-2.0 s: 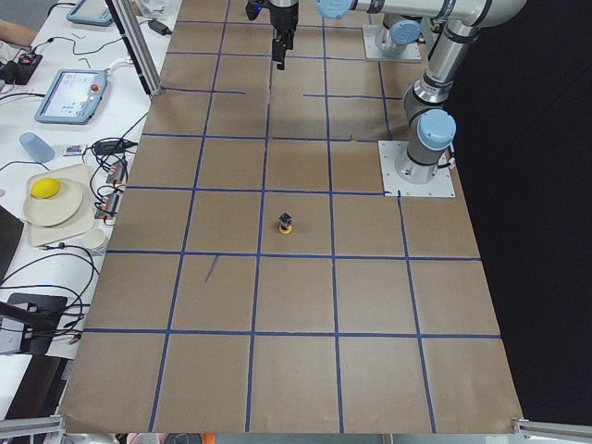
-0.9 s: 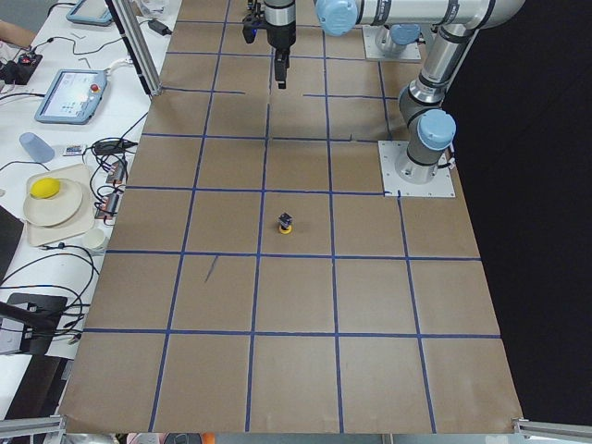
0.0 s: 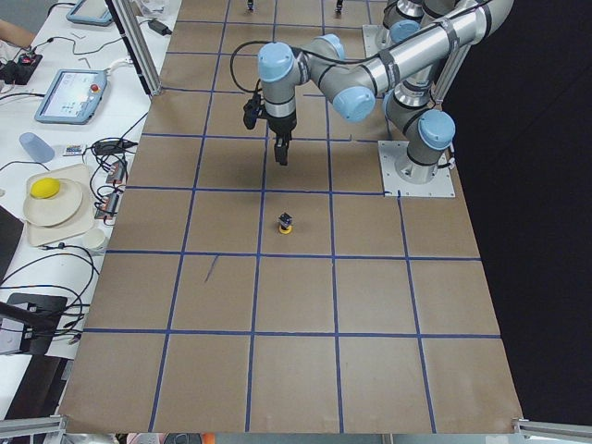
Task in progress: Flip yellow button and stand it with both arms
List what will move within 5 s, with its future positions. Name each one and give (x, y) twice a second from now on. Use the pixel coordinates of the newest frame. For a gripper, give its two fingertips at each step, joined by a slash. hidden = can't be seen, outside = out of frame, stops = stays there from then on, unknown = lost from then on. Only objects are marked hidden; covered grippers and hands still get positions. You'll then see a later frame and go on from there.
yellow push button with black body: (286, 223) (286, 223) (286, 223) (285, 219) (281, 185) (277, 151) hidden hidden hidden hidden hidden
robot's left gripper: (283, 181)/(289, 158) (272, 214)/(287, 194) (275, 227)/(294, 210) (279, 228)/(296, 214) (282, 218)/(289, 212) (276, 168)/(282, 162) (281, 100)/(285, 92) (289, 47)/(291, 37) (296, 7)/outside outside outside

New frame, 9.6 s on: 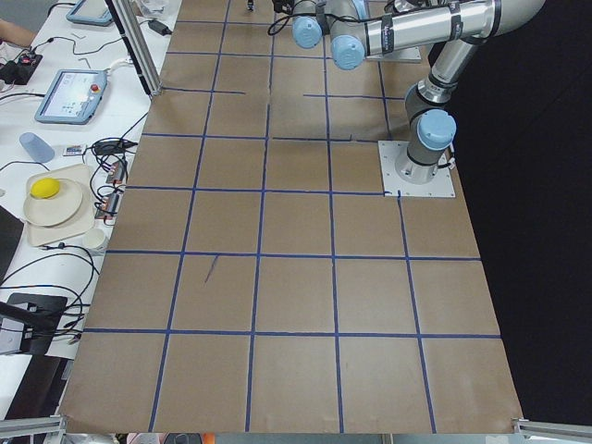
robot's left gripper: outside outside outside (296, 18)/outside (283, 65)/(285, 45) (264, 91)/(269, 73) (271, 76)/(274, 60) (279, 76)/(279, 57) (280, 74)/(280, 56) (271, 82)/(272, 65) (270, 76)/(271, 58)
robot's right gripper: outside outside outside outside outside outside outside outside outside (288, 2)/outside (292, 7)/(291, 1)

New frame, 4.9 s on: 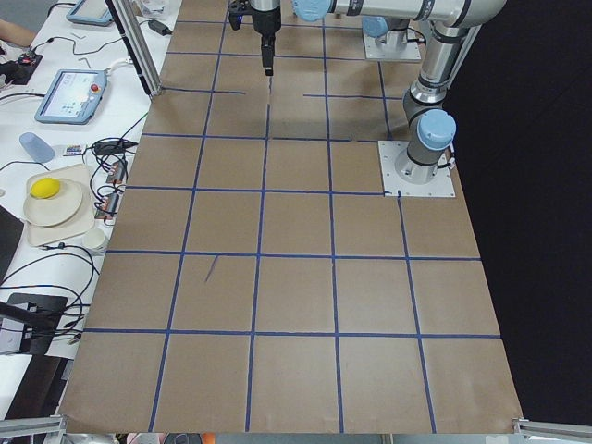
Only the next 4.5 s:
robot's left gripper: (270, 77)/(271, 59) (268, 70)/(269, 52) (267, 56)/(270, 38) (269, 55)/(272, 37) (278, 62)/(279, 43) (283, 64)/(284, 45) stops
robot's right gripper: (292, 7)/(291, 1) (293, 6)/(293, 0) (295, 6)/outside (298, 7)/outside outside outside outside outside stops

